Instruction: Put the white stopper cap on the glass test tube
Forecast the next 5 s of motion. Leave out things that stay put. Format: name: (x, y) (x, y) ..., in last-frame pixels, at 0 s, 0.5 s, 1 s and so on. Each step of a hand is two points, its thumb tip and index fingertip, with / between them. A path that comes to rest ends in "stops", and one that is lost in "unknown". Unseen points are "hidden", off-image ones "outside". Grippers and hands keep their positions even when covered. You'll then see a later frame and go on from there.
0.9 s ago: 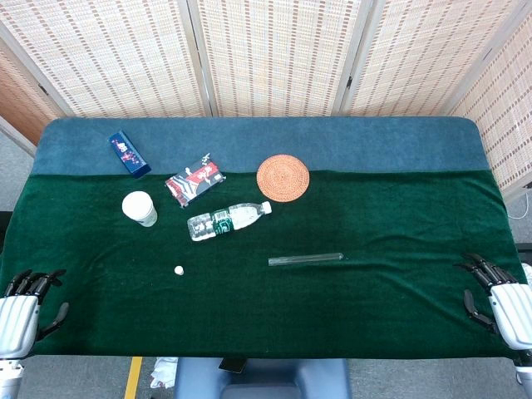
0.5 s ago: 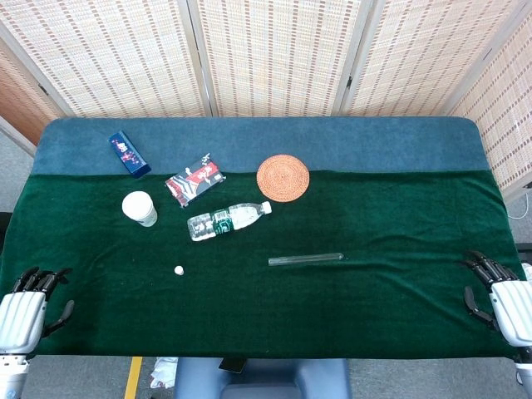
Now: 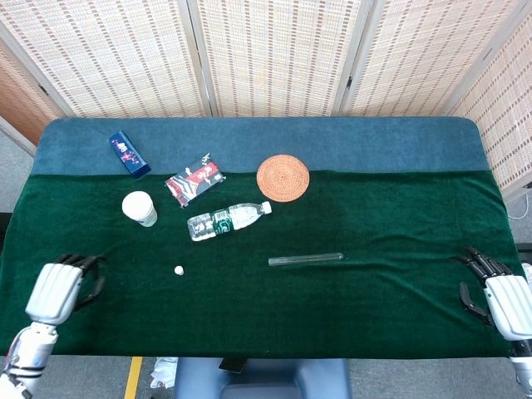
white stopper cap: (179, 270) (179, 270) (179, 270) (179, 270) (179, 270) (178, 270) (172, 267) (161, 270) (156, 275) stops
left robot hand: (103, 278)/(106, 260) (155, 269)/(160, 251) (170, 273)/(181, 254) (177, 277)/(187, 257) (178, 276)/(185, 258) (177, 275)/(183, 257) (171, 272)/(176, 255) (160, 275)/(163, 259) (154, 280)/(157, 264) stops
right robot hand: (462, 283)/(451, 258) (460, 281)/(448, 256) (458, 279)/(446, 254) (458, 279)/(446, 255) (460, 279)/(447, 255) (460, 280)/(448, 256) (438, 276)/(426, 253) (380, 268)/(369, 246) (332, 266)/(321, 243) (315, 266)/(304, 246) (309, 267)/(298, 249)

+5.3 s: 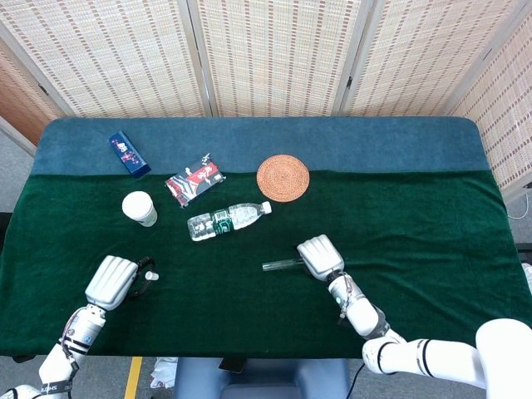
white stopper cap: (151, 276) (149, 275) (155, 260) (172, 258) (189, 264) (192, 265) (193, 265) (195, 265) (200, 266) (211, 267) (234, 270)
glass test tube: (299, 262) (297, 259) (287, 260) (263, 266) (243, 270) (239, 269) (237, 269) (236, 270) (239, 269) (249, 265) (268, 263)
left robot hand: (150, 281)/(153, 265) (146, 280)/(149, 264) (151, 265)/(153, 251) (168, 263)/(170, 249) (184, 269)/(186, 255) (187, 270)/(190, 256) (188, 271)/(191, 256) (190, 271)/(193, 256) (191, 275)/(193, 243) (186, 280)/(187, 225) (161, 281)/(163, 227)
right robot hand: (305, 268)/(295, 249) (303, 266)/(293, 249) (291, 266)/(286, 249) (265, 272)/(261, 256) (245, 276)/(241, 260) (241, 276)/(237, 260) (237, 275)/(234, 259) (233, 276)/(230, 260) (236, 275)/(233, 259) (249, 271)/(244, 255) (274, 269)/(267, 250)

